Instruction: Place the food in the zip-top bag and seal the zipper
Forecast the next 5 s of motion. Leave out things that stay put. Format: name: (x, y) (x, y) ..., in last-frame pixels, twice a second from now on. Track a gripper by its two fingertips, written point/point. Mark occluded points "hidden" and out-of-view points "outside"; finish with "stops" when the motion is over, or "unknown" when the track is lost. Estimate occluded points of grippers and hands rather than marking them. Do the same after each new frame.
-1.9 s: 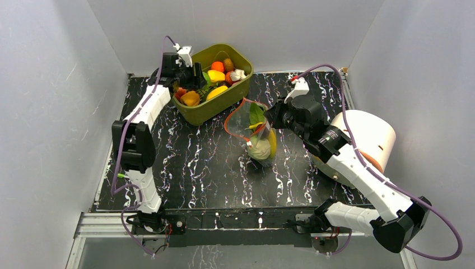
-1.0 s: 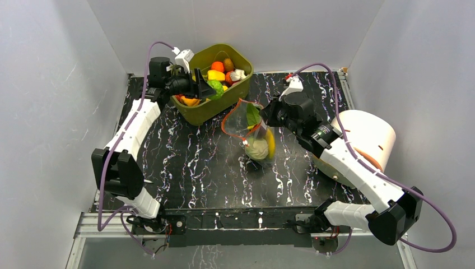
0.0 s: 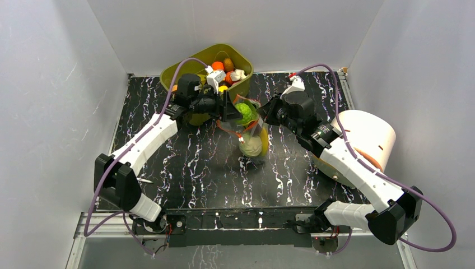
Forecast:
bumpy green fruit: (243, 114) (241, 116) (238, 125) (238, 129) (238, 130) (241, 131) (243, 131) (244, 129) (248, 125) stops
yellow banana: (264, 141) (263, 145) (263, 145) (264, 146) (265, 147) (265, 148) (261, 146) (259, 145) (260, 148) stops
robot's left gripper: (235, 113)/(242, 116) (232, 115)/(242, 118) (226, 111)/(239, 116) (216, 114)/(227, 118) (224, 120)/(225, 120) (233, 110)/(233, 110) (236, 112)/(236, 112) (234, 112)/(237, 113) (221, 100)/(235, 103) (203, 94)/(218, 95) (206, 81)/(216, 81)

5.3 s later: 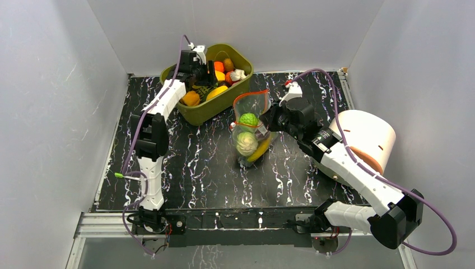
robot's left gripper: (206, 80)/(216, 80) (205, 78)/(215, 78) (212, 78)/(215, 78) (213, 78)/(213, 78) (212, 71)/(212, 71) (201, 73)/(213, 74) (197, 75)/(205, 76) (194, 80)/(202, 82) (200, 81)/(200, 81) (200, 80)/(202, 81) (193, 74)/(206, 75)

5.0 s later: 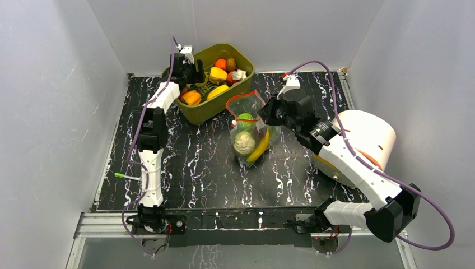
bumpy green fruit: (245, 121) (243, 125) (243, 126) (244, 126) (243, 127) (241, 127) (240, 126) (239, 127) (239, 127) stops
yellow starfruit: (203, 77) (203, 77) (203, 77) (204, 75) (205, 73) (211, 78) (224, 95) (236, 110) (237, 119) (239, 127) (241, 133)
robot's left gripper: (193, 75)/(205, 76) (196, 81)/(208, 82) (199, 83)/(205, 83) (198, 80)/(205, 81) (194, 76)/(201, 76) (197, 78)/(203, 78) (212, 94)/(217, 95) (223, 108)/(228, 110) (232, 116)/(236, 118) (230, 122)/(238, 124) (214, 110)/(227, 115)
robot's right gripper: (259, 112)/(259, 112) (259, 111)/(259, 111) (259, 112)/(259, 112) (262, 114)/(262, 114) (263, 113)/(263, 113) (261, 112)/(261, 112) (257, 109)/(257, 109) (254, 108)/(254, 108) (252, 110)/(252, 110) stops

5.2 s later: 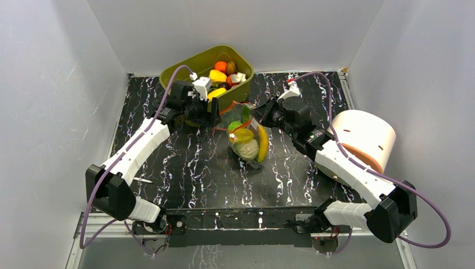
clear zip-top bag with orange zipper: (245, 134) (245, 133) (246, 133) (244, 128) (242, 124) (247, 125) stops
bumpy green fruit: (236, 129) (237, 130) (239, 130) (239, 126) (239, 122) (247, 121) (252, 121) stops
pale green cabbage: (247, 149) (248, 150) (250, 151) (242, 148) (234, 145) (236, 140) (236, 136) stops
yellow banana: (263, 144) (264, 145) (264, 146) hidden hidden hidden (246, 150) stops
robot's left gripper: (207, 117)/(222, 121) (210, 123)/(222, 126) (226, 123)/(226, 123) (234, 111)/(234, 111) (237, 112)/(237, 112) (232, 110)/(239, 109) (215, 90)/(232, 93) (196, 81)/(216, 83) (187, 76)/(203, 79) (180, 76)/(195, 80) (177, 78)/(190, 85)
robot's right gripper: (251, 111)/(251, 111) (251, 112)/(251, 112) (250, 115)/(250, 115) (255, 115)/(255, 115) (258, 121)/(258, 121) (259, 120)/(259, 120) stops

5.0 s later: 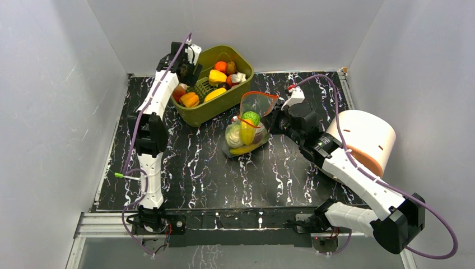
clear zip-top bag with orange zipper: (249, 125) (251, 127) (255, 129) (260, 132) (260, 132) (260, 132) (260, 132) stops
bumpy green fruit: (251, 119) (253, 120) (256, 121) (259, 123) (259, 123) (259, 123) (257, 124) (255, 127) stops
yellow starfruit: (248, 132) (250, 132) (253, 132) (255, 132) (255, 132) (255, 132) (255, 133) (258, 136) stops
pale green cabbage: (235, 135) (239, 137) (243, 140) (246, 141) (246, 141) (247, 142) (250, 145) (256, 150) stops
yellow banana: (246, 149) (251, 150) (257, 151) (260, 152) (260, 152) (261, 152) (265, 151) (273, 151) stops
robot's left gripper: (178, 76)/(191, 82) (175, 81)/(187, 89) (177, 85)/(184, 90) (173, 84)/(184, 92) (175, 86)/(183, 91) (180, 82)/(185, 85) (170, 82)/(185, 90) (171, 87)/(185, 93) (177, 87)/(182, 89) (181, 82)/(186, 83) (173, 78)/(188, 82)

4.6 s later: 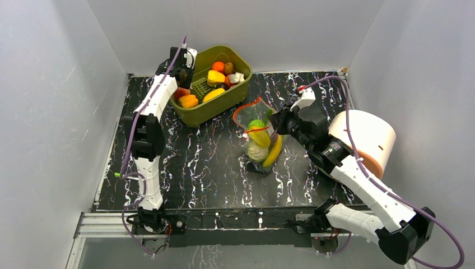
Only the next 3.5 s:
red-orange peach: (182, 94) (181, 92) (182, 95) (182, 96) (183, 95) (188, 89) (196, 86) (206, 84)
robot's left gripper: (181, 83)/(186, 85) (174, 77)/(188, 81) (176, 85)/(189, 90) (176, 87)/(187, 91) (180, 87)/(190, 90) (186, 79)/(197, 82) (190, 74)/(202, 76) (202, 75)/(213, 77)

